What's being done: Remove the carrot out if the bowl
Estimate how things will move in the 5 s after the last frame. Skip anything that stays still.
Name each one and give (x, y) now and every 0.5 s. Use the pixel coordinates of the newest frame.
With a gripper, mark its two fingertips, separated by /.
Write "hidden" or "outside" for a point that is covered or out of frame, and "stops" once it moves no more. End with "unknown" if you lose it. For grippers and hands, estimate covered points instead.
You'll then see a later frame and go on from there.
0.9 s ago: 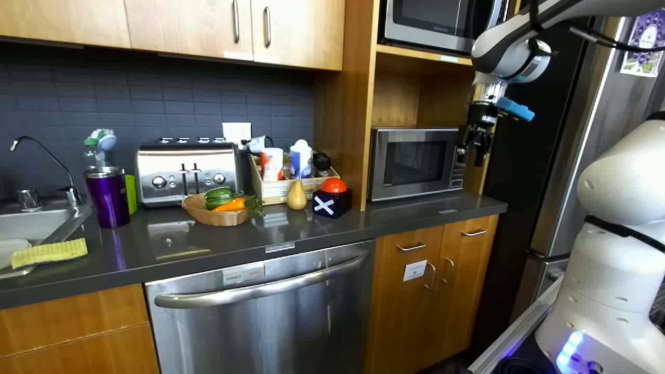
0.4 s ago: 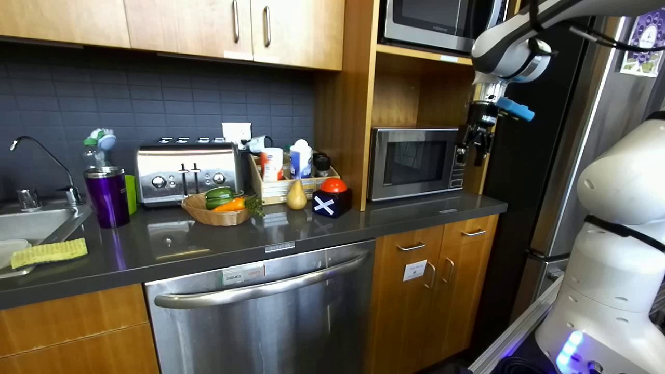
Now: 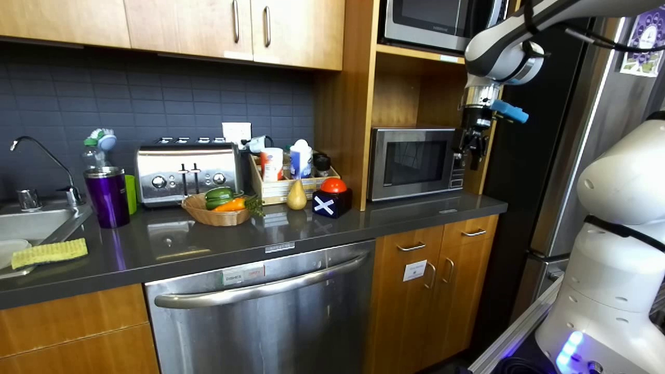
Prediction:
gripper: (473, 170)/(458, 168) (460, 181)/(448, 182) (440, 186)/(435, 191) (420, 195)/(423, 202) (380, 194)/(385, 202) (338, 192)/(340, 201) (304, 190)/(303, 200) (281, 190)/(278, 200) (267, 192)/(263, 202) (259, 192)/(254, 204) (258, 197)/(255, 205)

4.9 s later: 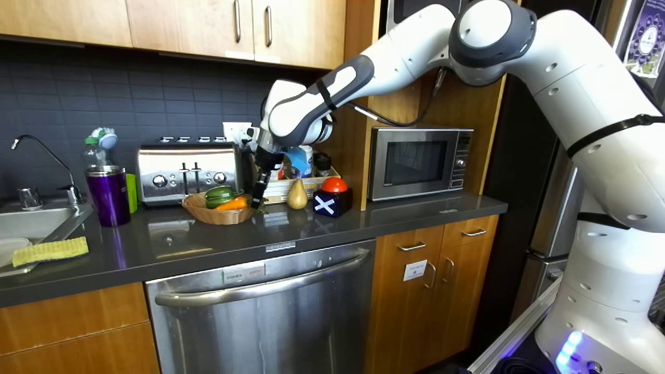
orange toy carrot with green leaves: (238, 205) (233, 197) (228, 190) (230, 182) (258, 172) (282, 169) (299, 176) (303, 186) (299, 199) (295, 211) (295, 211)
gripper: (258, 197)/(255, 205) (254, 197)/(254, 198) (246, 190)/(246, 191) (250, 171)/(249, 172) (275, 157)/(275, 158) (300, 161)/(300, 162) (317, 168)/(317, 170) (321, 175)/(321, 177) (320, 175)/(319, 183) (323, 166)/(321, 182) (344, 167)/(338, 179)

